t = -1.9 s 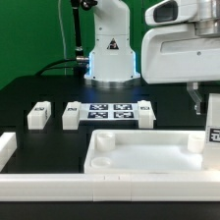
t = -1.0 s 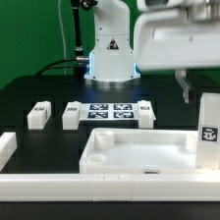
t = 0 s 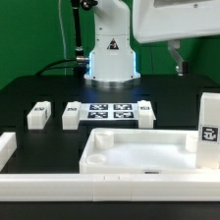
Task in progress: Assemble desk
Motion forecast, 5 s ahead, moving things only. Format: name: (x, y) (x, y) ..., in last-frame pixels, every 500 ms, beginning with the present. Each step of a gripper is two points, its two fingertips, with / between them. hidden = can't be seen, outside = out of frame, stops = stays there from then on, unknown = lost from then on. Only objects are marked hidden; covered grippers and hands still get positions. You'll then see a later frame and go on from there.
white tagged desk leg: (145, 114) (145, 114) (145, 114) (145, 114) (145, 114) (145, 114) (145, 114) (145, 114) (150, 114) (147, 101) (138, 87)
gripper: (191, 74)/outside (181, 80)/outside (156, 89)/(195, 86) (142, 91)/(179, 89) (132, 97)/(166, 97) (134, 111)/(166, 110) (134, 114)/(166, 113) (137, 117)/(167, 117) (145, 117)/(158, 117) (143, 113)/(157, 113) (122, 81)/(137, 79)

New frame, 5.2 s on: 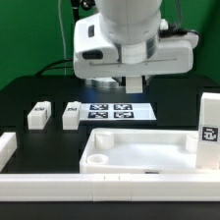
white tagged desk leg: (133, 81) (104, 60) (101, 68) (90, 71) (80, 76) (86, 92) (91, 108) (95, 121) (96, 123) (97, 124) (99, 124)
gripper: (126, 83)/(141, 82) (93, 57)/(111, 54) (90, 61)/(109, 58) (72, 50)/(93, 49) (65, 48)/(87, 48) (74, 77)/(95, 78) (86, 91)/(107, 92) (86, 102)/(107, 103) (86, 103)/(106, 105) (73, 102)/(118, 106) (73, 102)/(119, 106)

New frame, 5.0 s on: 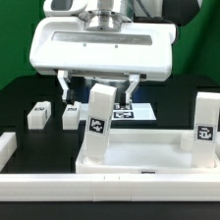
white desk tabletop: (146, 153) (146, 153) (146, 153) (146, 153) (150, 152) (152, 153) stops
white tagged desk leg: (206, 130) (206, 130) (206, 130) (206, 130) (212, 129) (216, 129) stops
gripper: (73, 102)/(119, 106) (78, 97)/(125, 96) (82, 109)/(128, 105) (76, 107)/(119, 104) (90, 106)/(108, 106) (94, 109)/(105, 112) (105, 109)/(105, 113) (92, 108)/(120, 113) (79, 110)/(124, 110) (91, 111)/(111, 111) (93, 111)/(104, 114)

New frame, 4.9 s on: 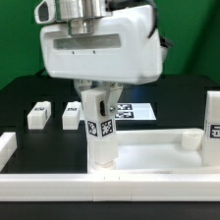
gripper: (92, 111)/(106, 113) (93, 111)/(95, 114) (86, 111)/(115, 114) (85, 108)/(127, 108) (84, 108)/(129, 106) (100, 107)/(116, 109) (112, 108)/(112, 112) (104, 107)/(122, 110) (88, 104)/(124, 101) (82, 102)/(112, 100) (90, 101)/(107, 101)

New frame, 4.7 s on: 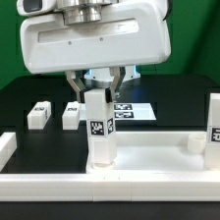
white tagged desk leg: (101, 128) (105, 129) (109, 130) (103, 130) stops
gripper: (88, 102)/(108, 101) (96, 100)/(108, 102) (115, 102)/(110, 106) (106, 104)/(117, 108) (95, 107)/(126, 109) (87, 107)/(118, 108) (98, 105)/(108, 109) (106, 106)/(103, 111) (99, 108)/(118, 113) (86, 110)/(125, 111) (91, 112)/(119, 113)

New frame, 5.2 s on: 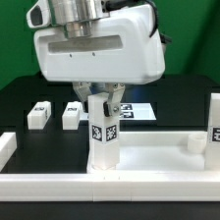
gripper: (93, 112)/(109, 114) (101, 111)/(97, 117) (102, 111)/(108, 116) (93, 112)/(123, 117) (81, 117)/(125, 115) (93, 116)/(112, 116) (103, 109)/(110, 114) (113, 115)/(109, 121) (113, 115)/(106, 123) (127, 77)/(118, 85) (126, 83)/(117, 92)

